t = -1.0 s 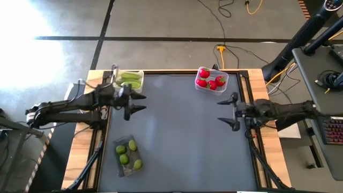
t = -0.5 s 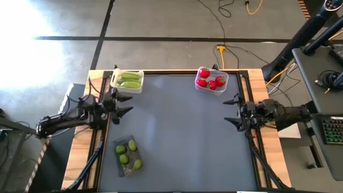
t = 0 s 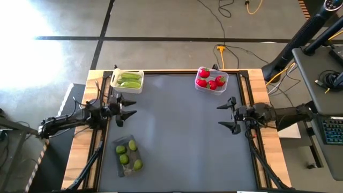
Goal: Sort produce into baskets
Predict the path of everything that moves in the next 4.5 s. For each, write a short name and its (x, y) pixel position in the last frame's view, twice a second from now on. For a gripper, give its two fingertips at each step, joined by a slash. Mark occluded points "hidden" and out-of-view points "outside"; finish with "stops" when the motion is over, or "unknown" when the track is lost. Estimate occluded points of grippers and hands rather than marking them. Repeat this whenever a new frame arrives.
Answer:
robot's left gripper: (136, 103)/(137, 111) (137, 106)/(137, 115) (137, 107)/(137, 117) stops

